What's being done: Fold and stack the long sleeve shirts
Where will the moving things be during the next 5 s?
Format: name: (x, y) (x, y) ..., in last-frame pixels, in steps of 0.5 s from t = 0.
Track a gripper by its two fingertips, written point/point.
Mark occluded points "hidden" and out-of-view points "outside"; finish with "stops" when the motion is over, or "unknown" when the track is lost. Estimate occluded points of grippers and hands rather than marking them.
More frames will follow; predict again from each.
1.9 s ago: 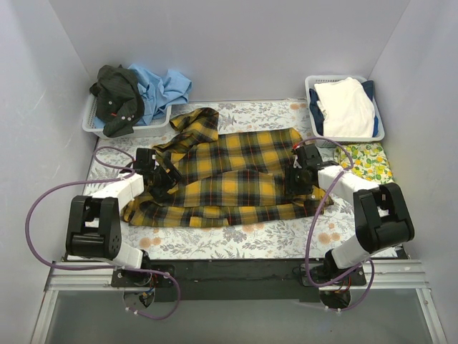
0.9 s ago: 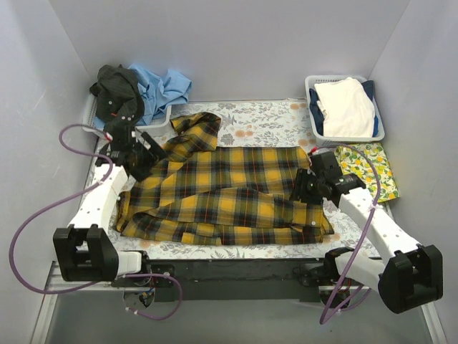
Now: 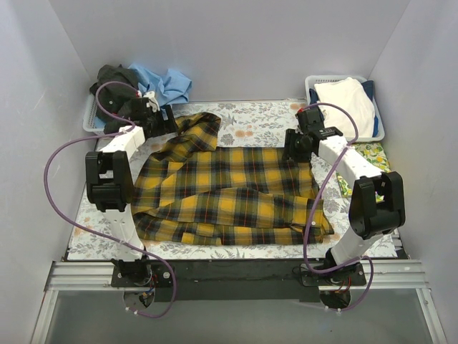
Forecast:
yellow plaid shirt: (225, 192) (225, 192) (225, 192) (225, 191) (224, 189) (225, 182) (225, 184) (225, 191) (225, 196) stops
robot's left gripper: (160, 132)/(178, 127) (174, 147)/(184, 144) (178, 133)/(179, 133) (174, 124)/(175, 124) (167, 110)/(168, 109) (156, 114)/(158, 114) (161, 115)/(162, 114) (162, 154)/(163, 154) (153, 169)/(155, 168) (150, 189)/(152, 189) (151, 195)/(152, 194)
robot's right gripper: (283, 159)/(294, 160) (284, 159)/(296, 160) (292, 145)/(304, 147) (293, 149)/(300, 150) (298, 145)/(298, 145) (301, 130)/(301, 130) (300, 141)/(300, 141) (304, 152)/(304, 152) (310, 167)/(310, 167) (309, 176)/(311, 176) (309, 177)/(311, 177)

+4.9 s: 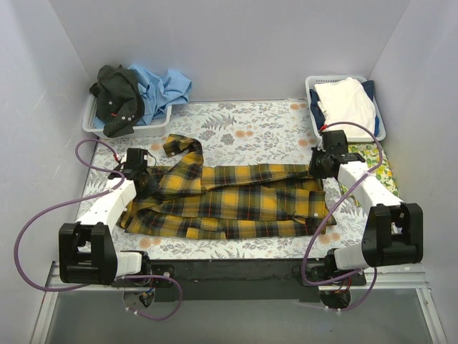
robot's left gripper: (151, 193)/(152, 193) (150, 192)/(151, 191) (142, 194)/(150, 188) (133, 190)/(150, 176) (143, 188)/(158, 174) (139, 188)/(152, 177) (138, 193)/(151, 183) (138, 196)/(151, 185) (136, 193)/(150, 181) (138, 181)/(151, 168) (157, 172)/(168, 160)
robot's right gripper: (310, 174)/(310, 174) (309, 185)/(314, 187) (296, 177)/(300, 179) (296, 186)/(299, 187) (306, 185)/(309, 186) (266, 137)/(274, 136) (208, 141)/(218, 133) (189, 149)/(200, 137) (197, 147)/(197, 147) (195, 144)/(195, 144) (176, 189)/(176, 189)

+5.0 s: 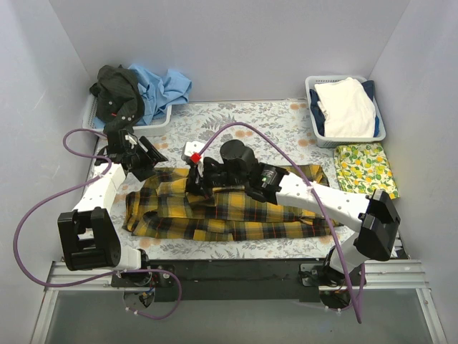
robot's left gripper: (155, 172)/(166, 159) (163, 183)/(174, 171) (162, 197)/(173, 185) stops
robot's right gripper: (178, 187)/(178, 187) (188, 196)/(188, 196) (192, 192)/(192, 192) (242, 194)/(248, 192) (242, 202)/(257, 193) (232, 176)/(241, 170) (246, 224)/(248, 222) (244, 214)/(251, 207) (241, 203)/(251, 191) (242, 203)/(243, 202) (249, 187)/(249, 187)

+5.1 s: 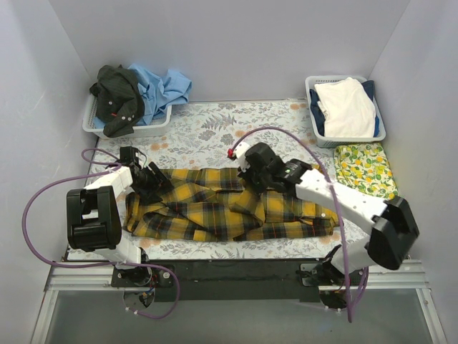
robot's left gripper: (161, 199)/(172, 187) (161, 199)/(172, 186) (154, 187)/(166, 174) (151, 173)/(163, 160) (164, 177)/(175, 165) (176, 178)/(187, 166) stops
robot's right gripper: (250, 184)/(250, 184) (277, 151)/(277, 151) (272, 148)/(272, 148) (285, 151)/(285, 151) (284, 166)/(297, 164) (282, 173)/(299, 171) (256, 185)/(269, 177) (279, 187)/(279, 187) (297, 207)/(312, 212) (297, 191)/(317, 198) (294, 187)/(316, 192)

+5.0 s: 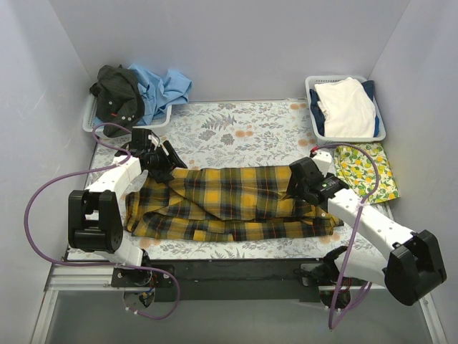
yellow plaid shirt: (231, 204) (231, 204) (231, 204) (231, 204) (231, 204) (231, 204) (231, 204) (231, 204) (232, 203) (238, 197) (250, 185)
robot's left gripper: (174, 177)/(186, 167) (173, 178)/(186, 167) (173, 178)/(186, 168) (173, 176)/(185, 166) (169, 175)/(182, 165) (168, 176)/(181, 166) (173, 165)/(185, 155) (186, 171)/(198, 161) (184, 181)/(196, 170) (193, 167)/(203, 157) (213, 141)/(224, 132)
robot's right gripper: (294, 188)/(316, 194) (294, 184)/(312, 188) (300, 189)/(300, 189) (306, 172)/(306, 172) (301, 171)/(301, 171) (302, 161)/(302, 161) (292, 152)/(308, 154) (274, 177)/(279, 177) (275, 189)/(280, 189) (278, 188)/(284, 188) (276, 167)/(282, 166)

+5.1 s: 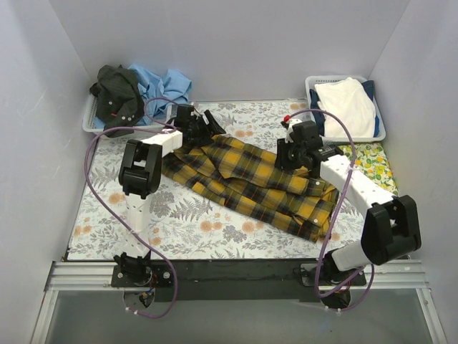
yellow plaid shirt: (252, 183) (249, 182) (258, 187) (265, 190) (266, 183) (266, 182) (263, 182) (245, 182) (231, 183) stops
robot's left gripper: (214, 141)/(226, 132) (197, 135)/(212, 125) (184, 170)/(201, 160) (206, 153)/(220, 146) (226, 129)/(240, 121) (208, 131)/(223, 123) (198, 167)/(215, 159) (187, 168)/(206, 160) (192, 166)/(211, 158) (219, 153)/(234, 145) (225, 160)/(239, 153)
robot's right gripper: (275, 165)/(281, 164) (276, 185)/(282, 184) (280, 200)/(286, 200) (282, 209)/(288, 209) (272, 195)/(278, 195) (282, 177)/(290, 176) (288, 212)/(297, 211) (249, 223)/(256, 221) (243, 215)/(251, 212) (249, 160)/(256, 159) (244, 182)/(249, 181)

